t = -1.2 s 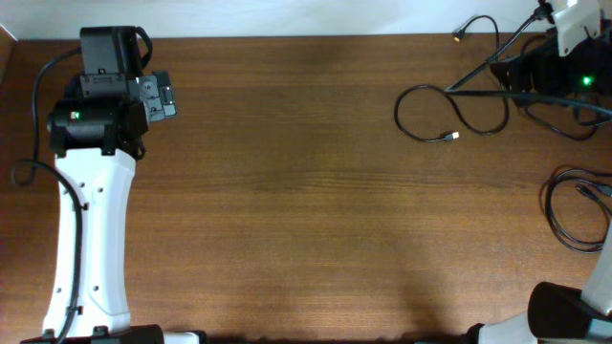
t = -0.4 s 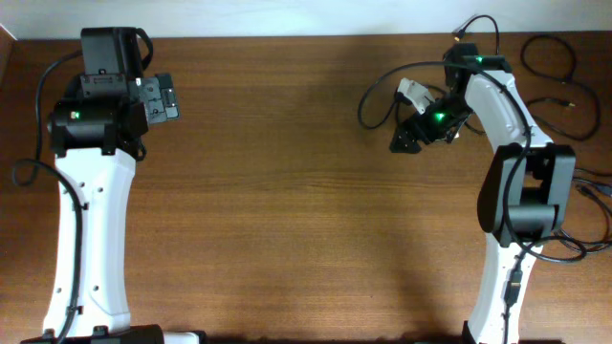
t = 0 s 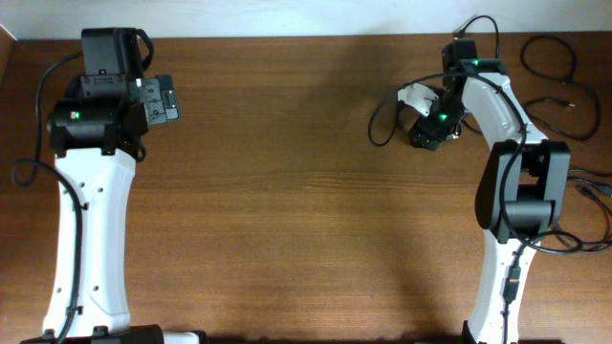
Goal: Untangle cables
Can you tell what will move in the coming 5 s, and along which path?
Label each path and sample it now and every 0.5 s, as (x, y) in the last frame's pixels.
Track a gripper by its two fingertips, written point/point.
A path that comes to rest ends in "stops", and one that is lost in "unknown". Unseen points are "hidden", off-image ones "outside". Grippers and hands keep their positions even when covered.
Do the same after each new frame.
black cable with silver plug: (460, 97) (471, 85) (489, 75) stops
robot's left gripper: (97, 106)/(157, 98) (97, 107)/(157, 98) (97, 107)/(157, 99) (98, 109)/(158, 100) (98, 109)/(158, 101) (98, 108)/(159, 100) (98, 108)/(158, 99) (98, 108)/(158, 99) (97, 70)/(159, 59) (115, 160)/(179, 154) (166, 213)/(215, 209)
robot's right gripper: (413, 143)/(428, 119) (417, 103)/(417, 103) (430, 66)/(430, 66) outside (463, 13)/outside (478, 109)/(552, 95) (475, 188)/(532, 191) (456, 205)/(505, 209) stops

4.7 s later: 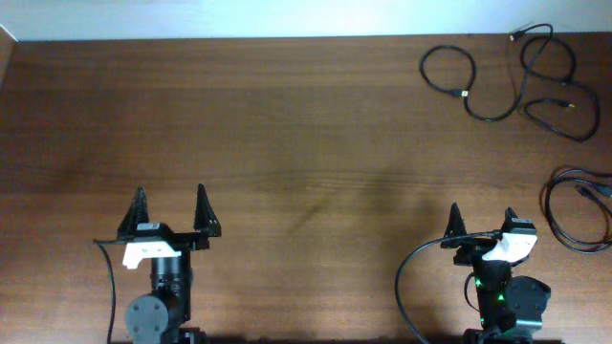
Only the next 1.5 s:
robot's left gripper: (143, 189)/(199, 185) (168, 211)/(218, 209) stops

